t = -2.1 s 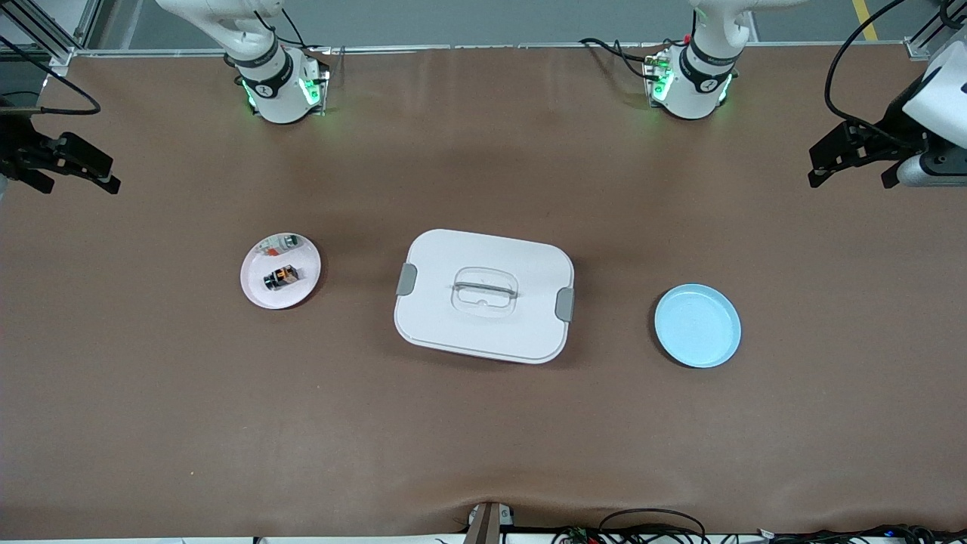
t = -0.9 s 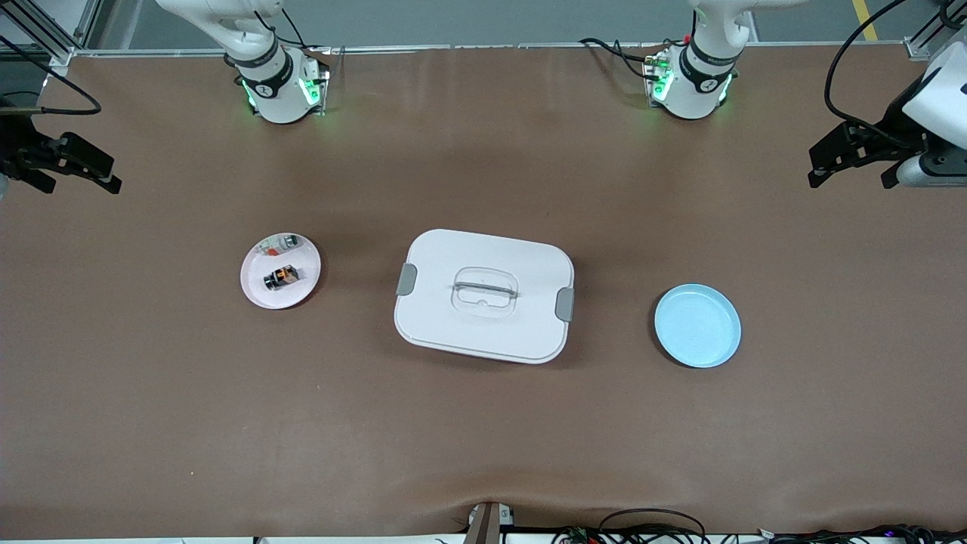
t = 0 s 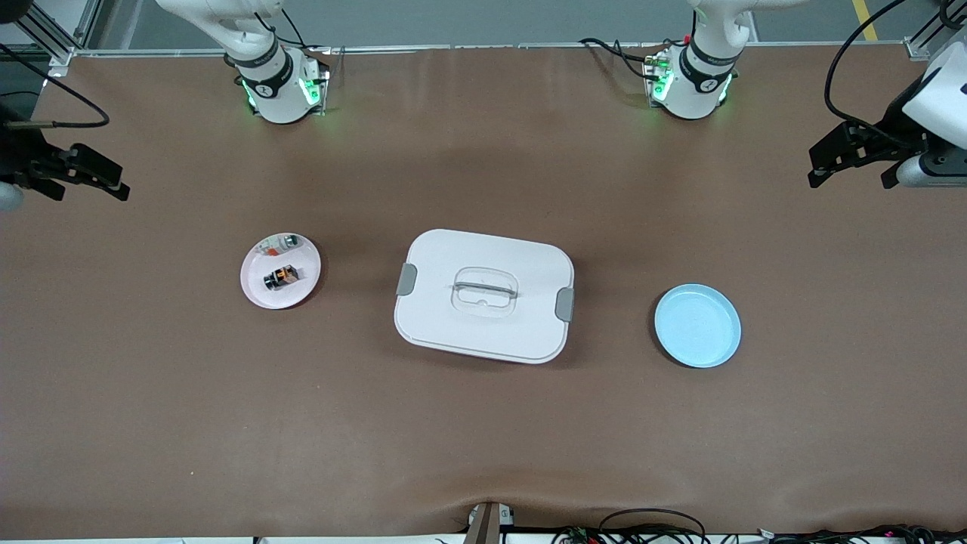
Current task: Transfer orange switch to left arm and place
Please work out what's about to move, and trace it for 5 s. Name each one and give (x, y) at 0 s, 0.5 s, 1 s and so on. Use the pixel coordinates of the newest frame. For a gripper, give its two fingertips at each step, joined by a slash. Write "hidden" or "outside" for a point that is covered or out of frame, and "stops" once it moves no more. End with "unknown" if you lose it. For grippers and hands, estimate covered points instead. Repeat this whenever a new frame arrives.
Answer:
robot's right gripper: (67, 196)/(126, 195) (158, 210)/(211, 201) (218, 232)/(262, 213) (236, 258)/(273, 232) (246, 279)/(280, 255) (248, 285)/(282, 262) (255, 285)/(289, 263) (260, 286)/(293, 265) (263, 286)/(296, 265) (264, 284)/(298, 265) (274, 282)/(299, 267)

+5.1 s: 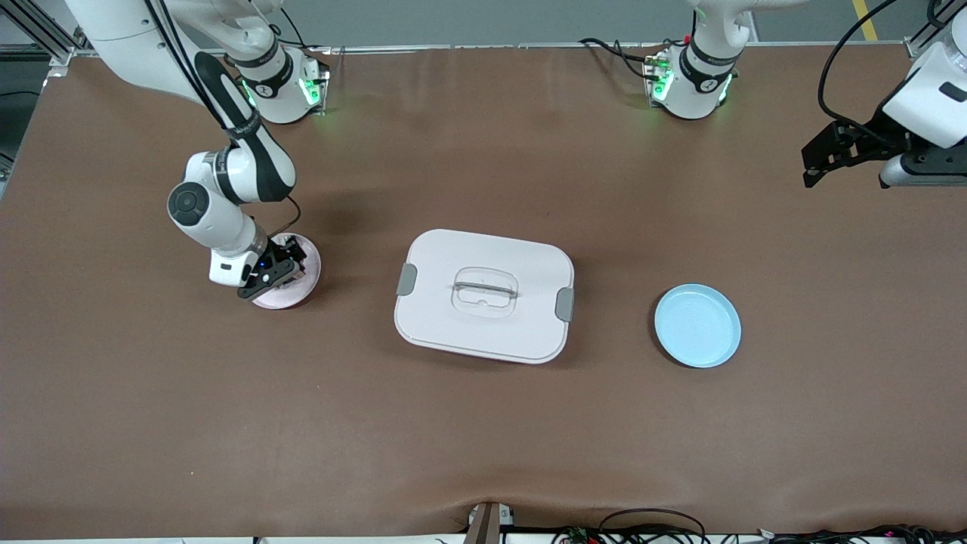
orange and black switch: (283, 275) (278, 261) (272, 240) (316, 235) (394, 232) (475, 258) (541, 269) (572, 259) (579, 262) stops
robot's left gripper: (809, 182)/(878, 183) (808, 182)/(877, 183) (806, 182)/(875, 183) (805, 182)/(874, 184) (779, 215)/(841, 217) (728, 200)/(780, 214) (625, 221)/(674, 240) (575, 244)/(620, 254) (572, 241)/(612, 251) (560, 239)/(598, 249) (564, 243)/(586, 249)
robot's right gripper: (273, 283)/(299, 267) (266, 274)/(290, 258) (254, 248)/(282, 239) (299, 229)/(328, 236) (380, 212)/(404, 233) (485, 238)/(499, 273) (543, 245)/(544, 286) (580, 233)/(578, 275) (585, 235)/(582, 277) stops

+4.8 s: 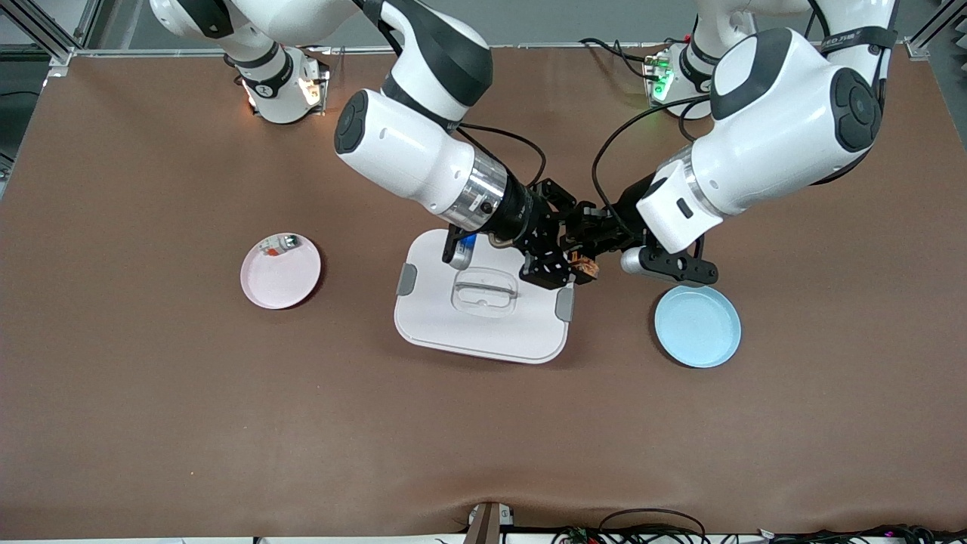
orange and black switch: (583, 264) (583, 264) (613, 283) (643, 301) (675, 318) (709, 324) (718, 326) (712, 326) (709, 323) (703, 322) (700, 323)
robot's left gripper: (563, 243)/(589, 249) (564, 243)/(586, 249) (582, 255)/(603, 260) (627, 280)/(650, 286) (673, 303)/(692, 315) (720, 304)/(732, 321) (724, 312)/(731, 330) (721, 316)/(722, 334) (716, 314)/(715, 331) (708, 314)/(707, 331) (704, 310)/(704, 337)
robot's right gripper: (591, 237)/(586, 279) (591, 237)/(586, 279) (588, 230)/(582, 285) (585, 231)/(579, 287) (549, 232)/(564, 279) (432, 247)/(475, 268) (295, 263)/(347, 257) (182, 244)/(237, 235) (131, 230)/(187, 226) (101, 228)/(157, 226) (89, 227)/(145, 227)

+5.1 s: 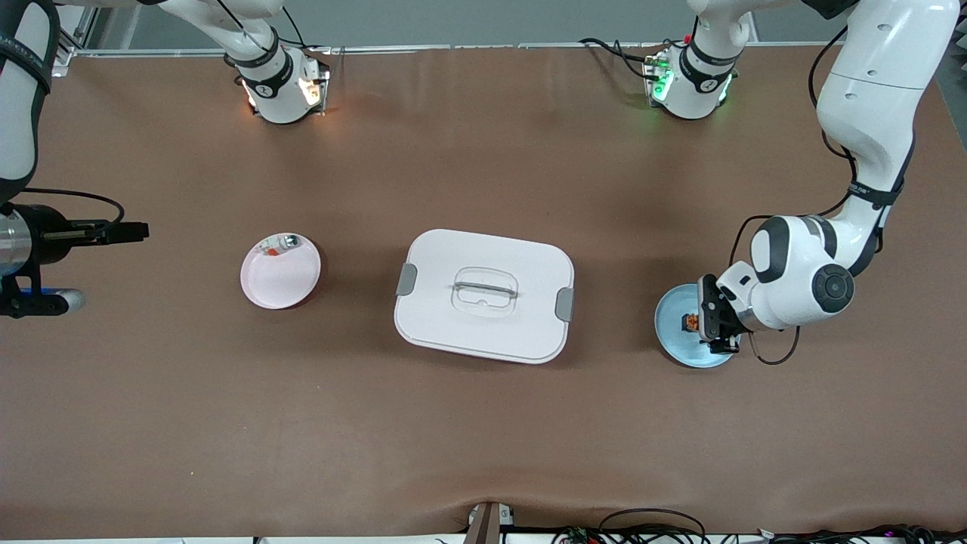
robot's left gripper: (701, 307)/(703, 340) (698, 298)/(719, 338) (734, 304)/(775, 336) (782, 284)/(836, 297) (823, 233)/(885, 233) (841, 186)/(907, 183) (827, 174)/(890, 173) (813, 160)/(877, 160) (811, 159)/(875, 159) (823, 160)/(889, 160) (820, 172)/(884, 170)
robot's right gripper: (88, 229)/(145, 229) (62, 226)/(122, 226) (39, 201)/(103, 200) (56, 196)/(119, 195) (75, 189)/(134, 188) (84, 186)/(141, 186) (83, 191)/(141, 190) (72, 195)/(132, 195) stops

